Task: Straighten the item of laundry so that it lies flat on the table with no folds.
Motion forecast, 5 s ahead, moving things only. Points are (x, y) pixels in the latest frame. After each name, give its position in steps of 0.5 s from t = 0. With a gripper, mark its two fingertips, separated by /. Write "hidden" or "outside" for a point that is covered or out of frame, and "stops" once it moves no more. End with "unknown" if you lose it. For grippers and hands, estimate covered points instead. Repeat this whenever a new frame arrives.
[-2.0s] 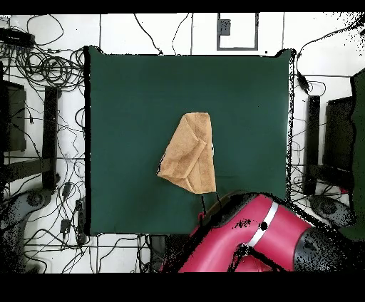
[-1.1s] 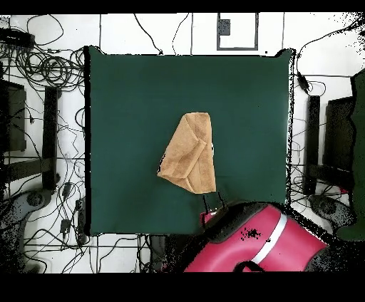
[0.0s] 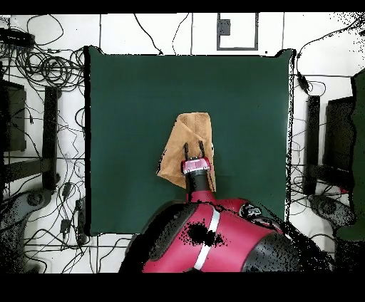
tan towel: (189, 154) (188, 152) (184, 150) (183, 149) stops
gripper: (187, 143)/(198, 141) (176, 134)/(186, 131) (163, 135)/(173, 130) (159, 129)/(168, 124) (154, 121)/(163, 118) (152, 118)/(161, 115) (150, 114)/(158, 112) (151, 117)/(159, 114) (159, 117)/(168, 114) (170, 123)/(179, 120) (182, 128)/(191, 126)

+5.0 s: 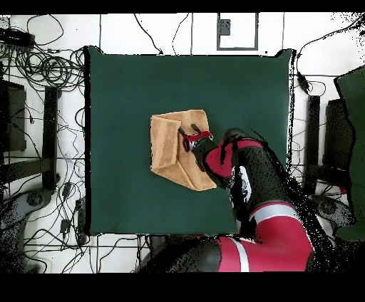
tan towel: (182, 148) (182, 148) (180, 146) (179, 145) (178, 145) (172, 145) (169, 146) stops
gripper: (182, 128)/(191, 126) (181, 131)/(190, 128) (178, 128)/(187, 125) (177, 127)/(185, 124) (172, 127)/(180, 125) (159, 128)/(167, 127) (153, 130)/(161, 129) (147, 134)/(155, 132) (140, 142)/(148, 140) (137, 143)/(145, 142) (151, 123)/(158, 125)

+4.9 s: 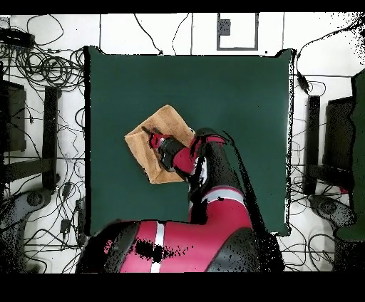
gripper: (147, 127)/(154, 128) (157, 112)/(167, 113) (160, 121)/(170, 117) (166, 123)/(175, 120) (165, 128)/(174, 125) (158, 135)/(167, 131) (153, 134)/(161, 129) (147, 134)/(155, 129) (146, 128)/(155, 124) (155, 116)/(165, 114) (158, 115)/(168, 113)

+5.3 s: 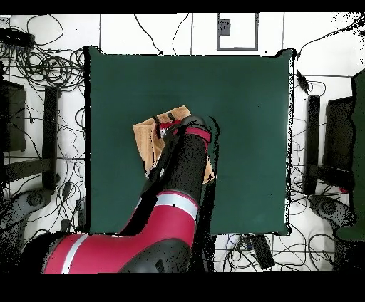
gripper: (158, 116)/(168, 114) (145, 125)/(155, 121) (135, 129)/(144, 125) (132, 130)/(142, 126) (134, 127)/(144, 124) (147, 127)/(157, 125) (145, 131)/(155, 129) (132, 136)/(141, 133) (128, 138)/(136, 134) (153, 118)/(163, 116) (171, 116)/(182, 115)

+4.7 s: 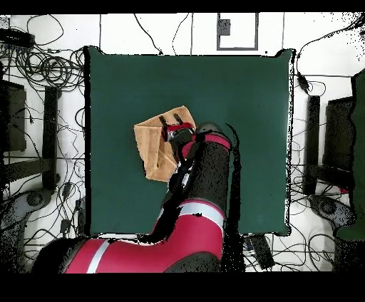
gripper: (165, 116)/(175, 115) (172, 122)/(182, 119) (168, 139)/(177, 134) (160, 144)/(169, 139) (154, 144)/(163, 139) (151, 142)/(160, 137) (149, 142)/(158, 138) (148, 142)/(156, 138) (148, 135)/(154, 133) (151, 134)/(151, 134) (143, 133)/(143, 133)

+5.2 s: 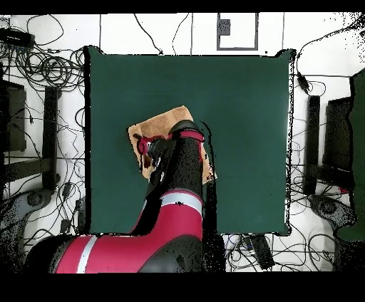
tan towel: (171, 147) (169, 148) (165, 149) (164, 149) stops
gripper: (138, 134)/(138, 134) (129, 137)/(129, 137) (122, 138)/(131, 137) (122, 139)/(130, 139) (132, 137)/(142, 138) (164, 131)/(174, 133) (167, 146)/(177, 145) (159, 155)/(168, 156) stops

